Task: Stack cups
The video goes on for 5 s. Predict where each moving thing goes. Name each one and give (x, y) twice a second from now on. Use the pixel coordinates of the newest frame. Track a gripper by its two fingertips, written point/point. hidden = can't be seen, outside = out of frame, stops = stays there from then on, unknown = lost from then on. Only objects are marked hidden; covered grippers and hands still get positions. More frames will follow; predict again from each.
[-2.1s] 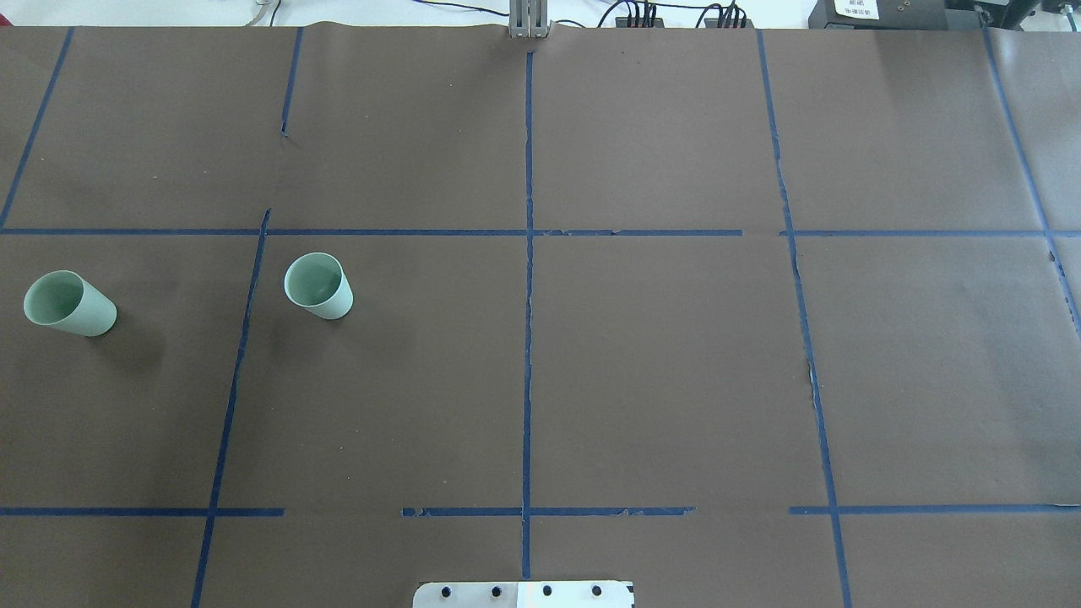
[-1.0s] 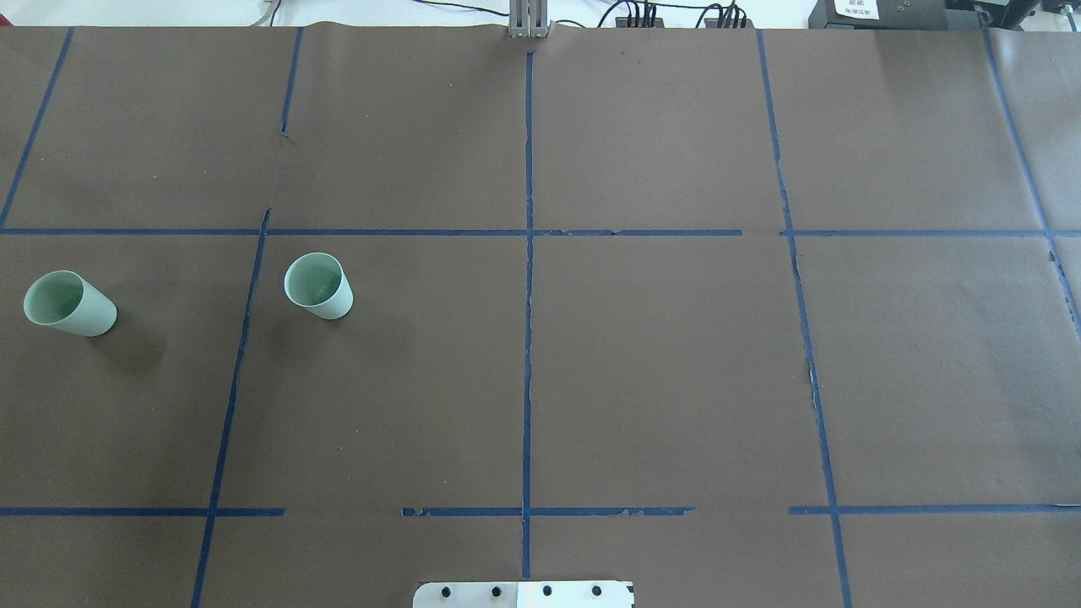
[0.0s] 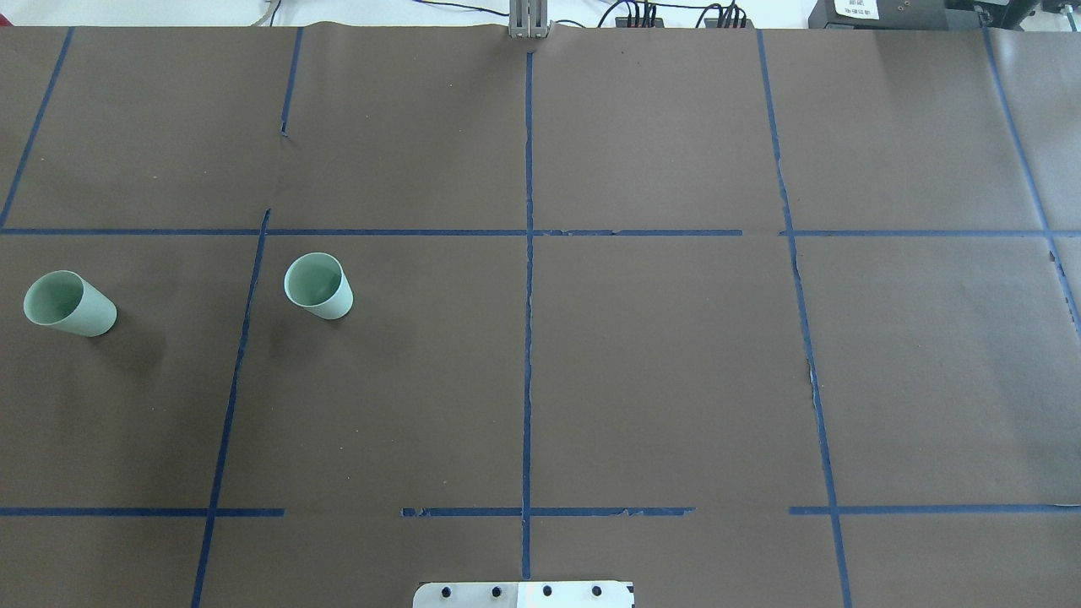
pale green cup: (69, 304) (69, 304) (69, 304) (69, 304) (69, 304) (68, 304) (93, 262) (194, 247) (273, 242) (296, 256) (300, 257)
robot's left gripper: outside outside/(9, 266) outside/(39, 290) outside/(52, 298) outside/(56, 299) (28, 305)/(46, 305) (60, 272)/(62, 272) (136, 236)/(138, 235) (257, 269)/(259, 267) (277, 285)/(278, 284) (272, 279)/(273, 278)

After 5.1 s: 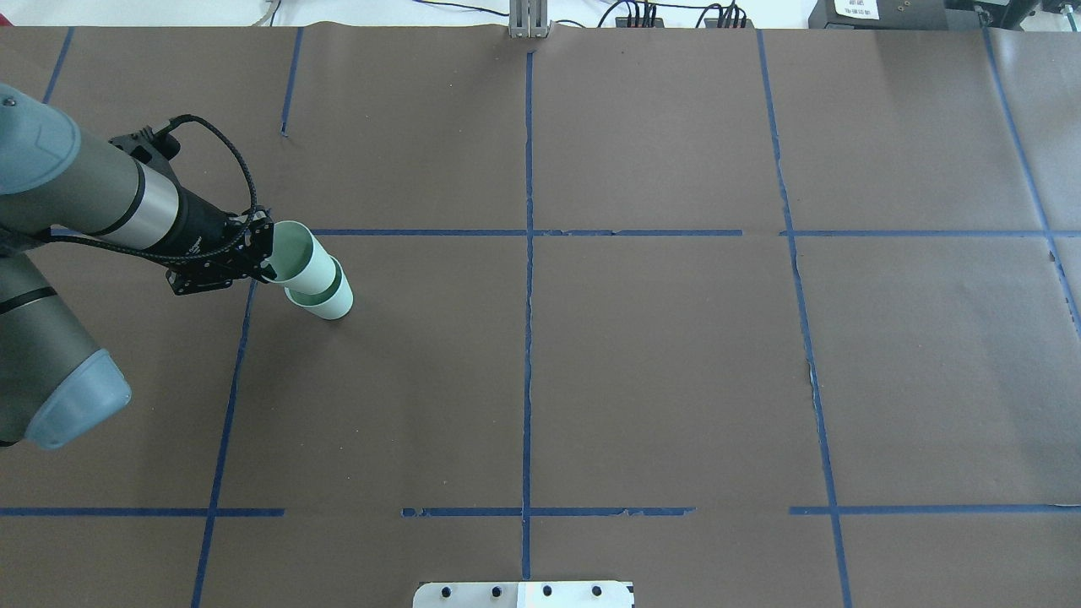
pale green cup: (299, 257) (299, 258) (316, 282) stops
robot's left gripper: (271, 279)/(273, 277) (267, 276)/(270, 273) (233, 286)/(284, 252) (103, 249)/(173, 230) outside outside outside outside outside outside outside

